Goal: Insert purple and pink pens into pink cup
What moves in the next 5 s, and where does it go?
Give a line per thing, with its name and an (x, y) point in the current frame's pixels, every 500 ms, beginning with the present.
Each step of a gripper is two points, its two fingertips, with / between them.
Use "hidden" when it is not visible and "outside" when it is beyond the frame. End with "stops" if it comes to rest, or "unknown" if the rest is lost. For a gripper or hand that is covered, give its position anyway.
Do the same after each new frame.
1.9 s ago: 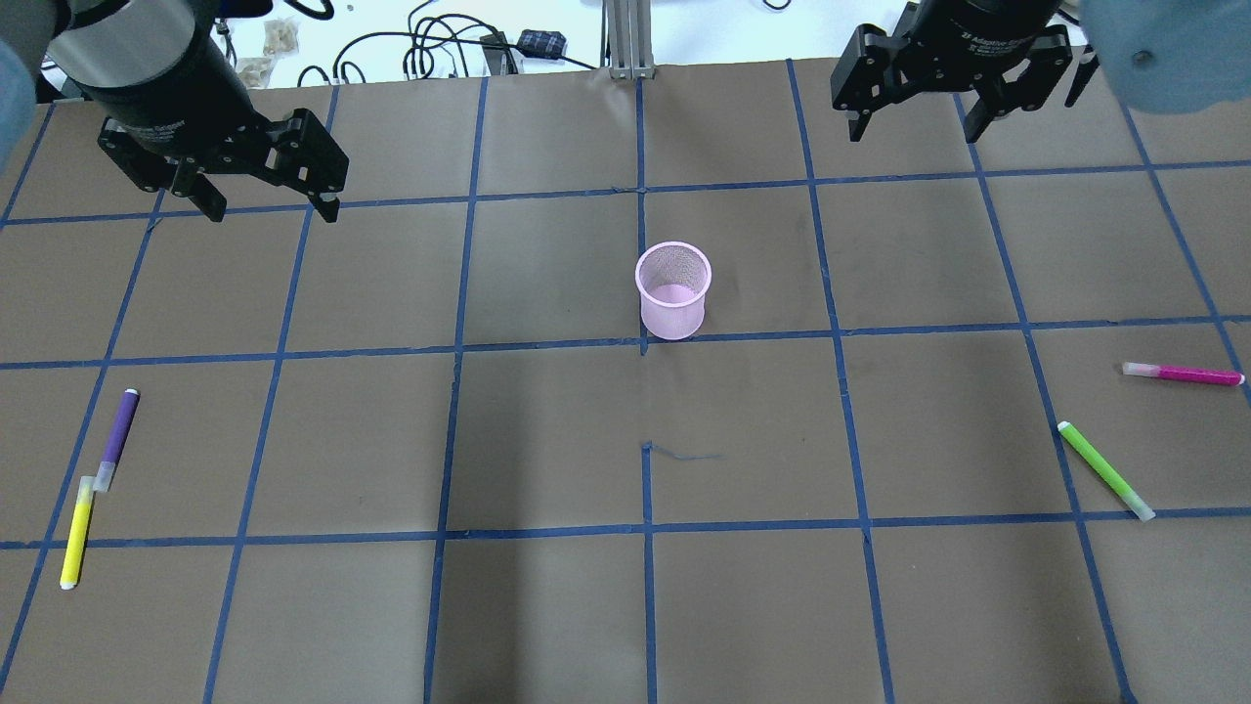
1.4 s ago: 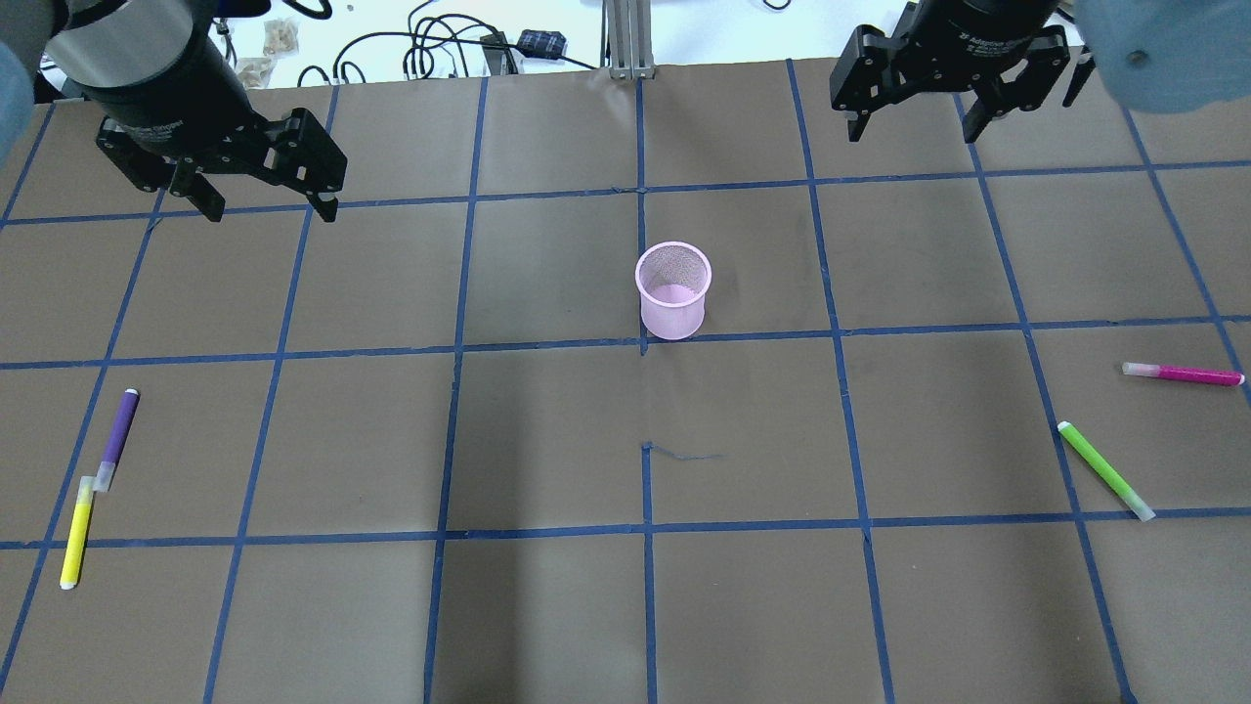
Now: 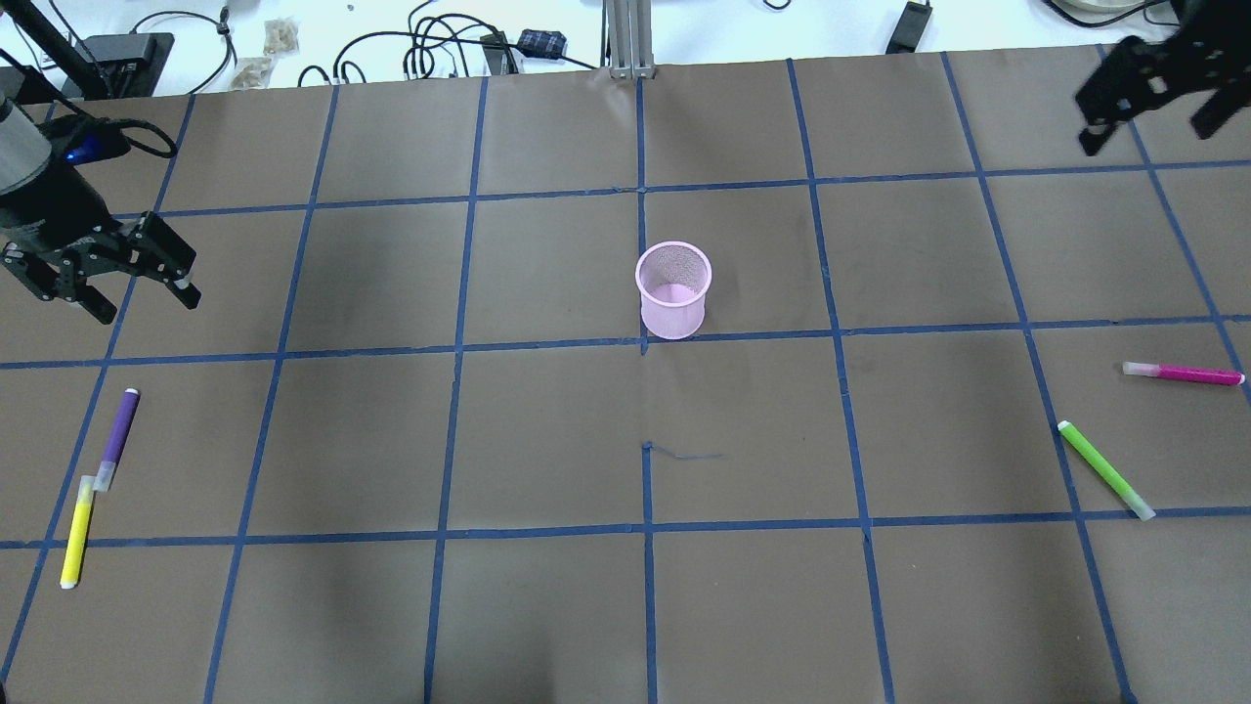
pink pen: (1183, 374) (1183, 374) (1183, 374) (1183, 374) (1183, 374) (1183, 374) (1183, 374) (1181, 367) (1174, 330) (1166, 293) (1108, 253)
robot's left gripper: (112, 332)/(185, 323) (84, 363)/(149, 368) (81, 376)/(145, 380) (78, 384)/(146, 381) (70, 401)/(136, 406) (93, 400)/(153, 404) (113, 408)/(148, 409) (116, 412)/(149, 413) (123, 413)/(141, 414) (127, 411)/(139, 412) (122, 398)/(133, 399)
robot's right gripper: (1223, 166)/outside outside outside outside outside outside outside/(1246, 343) (1249, 378)/(1246, 362) outside outside (1099, 219)/(1095, 206)

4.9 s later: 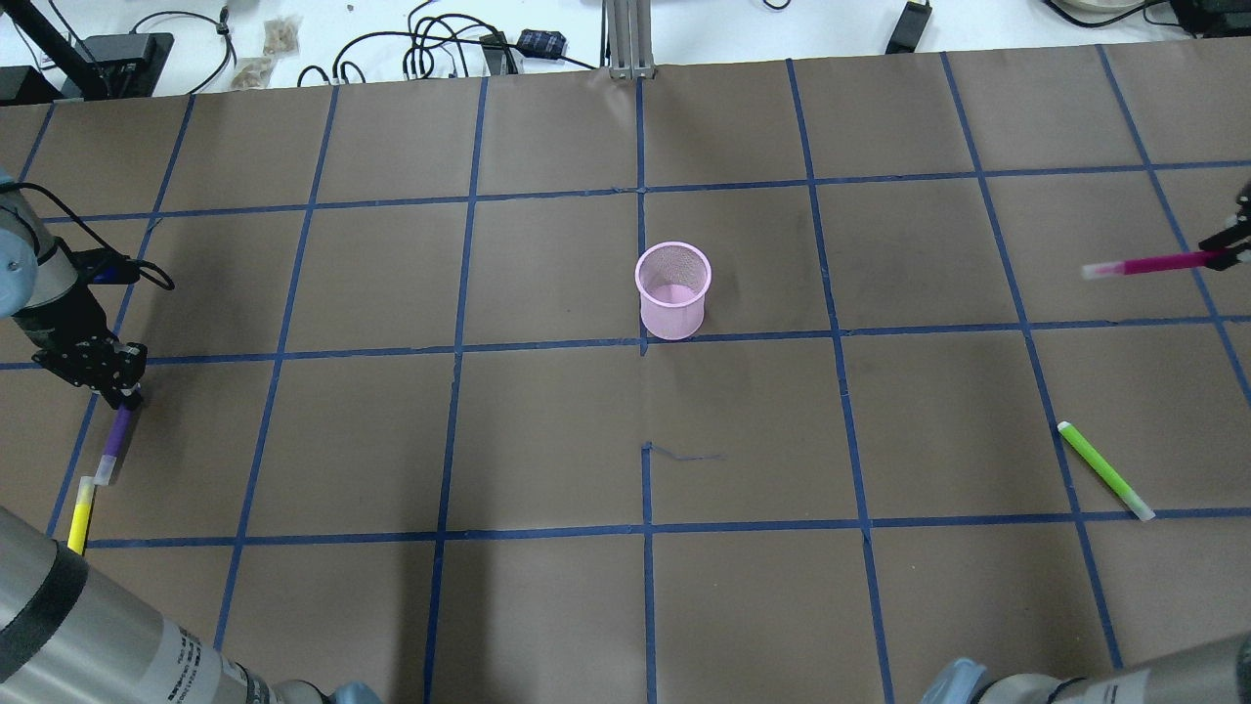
purple pen: (117, 434) (119, 402) (136, 377) (150, 361) (156, 354) (169, 337) (225, 264) (290, 202) (400, 194) (511, 187) (608, 183)
pink pen: (1159, 262) (868, 217) (770, 226) (715, 242) (683, 279) (667, 293) (672, 291) stops
robot's left gripper: (123, 401)/(135, 401) (126, 372)/(138, 372) (140, 341)/(152, 341) (148, 327)/(161, 326) (155, 323)/(167, 322) (162, 302)/(174, 301) (198, 232)/(211, 232) (292, 144)/(306, 145) (422, 93)/(437, 91) (531, 110)/(546, 106) (595, 152)/(610, 150)
robot's right gripper: (1138, 226)/(1134, 213) (903, 214)/(904, 201) (785, 225)/(787, 213) (748, 239)/(749, 227) (728, 259)/(730, 245) (725, 266)/(736, 200) (795, 175)/(831, 100) (864, 132)/(951, 83) (855, 179)/(959, 159) (853, 169)/(960, 158) (864, 158)/(976, 150)

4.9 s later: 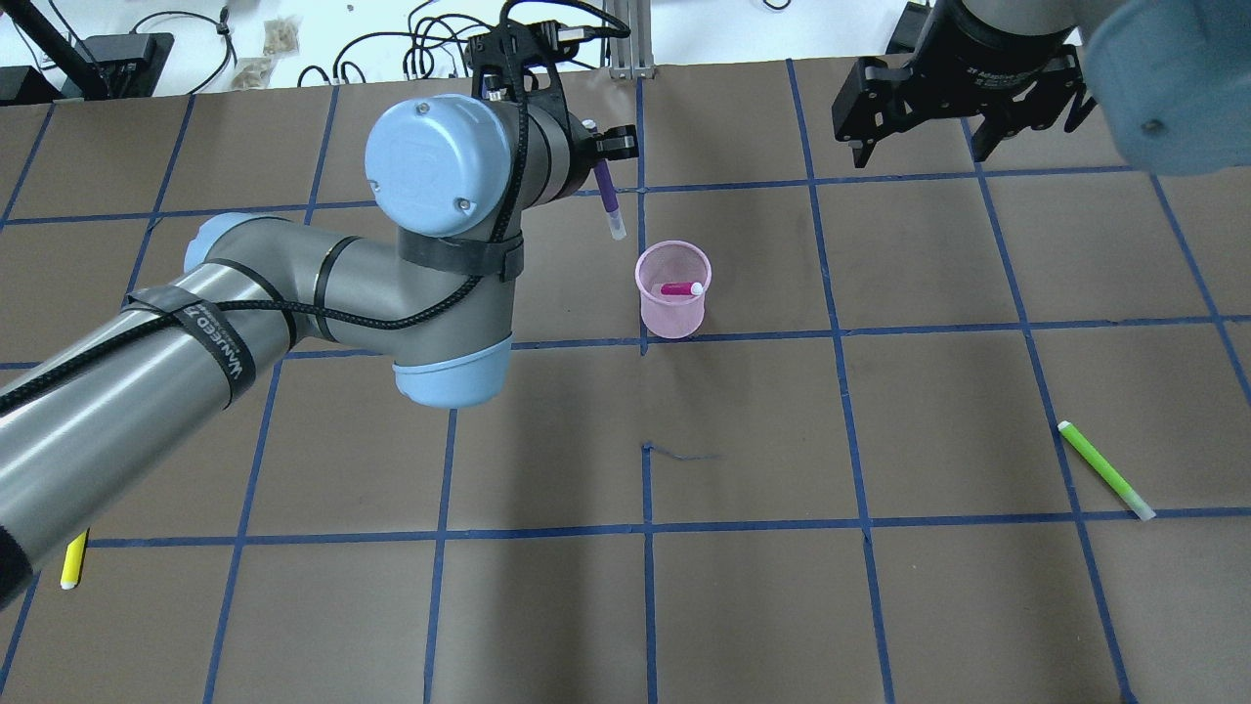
purple pen: (604, 180) (630, 203) (645, 218) (651, 227) (653, 234) (656, 245) (664, 263) (670, 274) stops
robot's left gripper: (589, 148)/(604, 146) (617, 172)/(631, 169) (635, 185)/(649, 183) (637, 195)/(651, 193) (641, 205)/(654, 203) (646, 219)/(660, 217) (633, 227)/(676, 221) (599, 216)/(673, 205) (488, 181)/(569, 179) (255, 178)/(351, 186) (228, 187)/(329, 185)

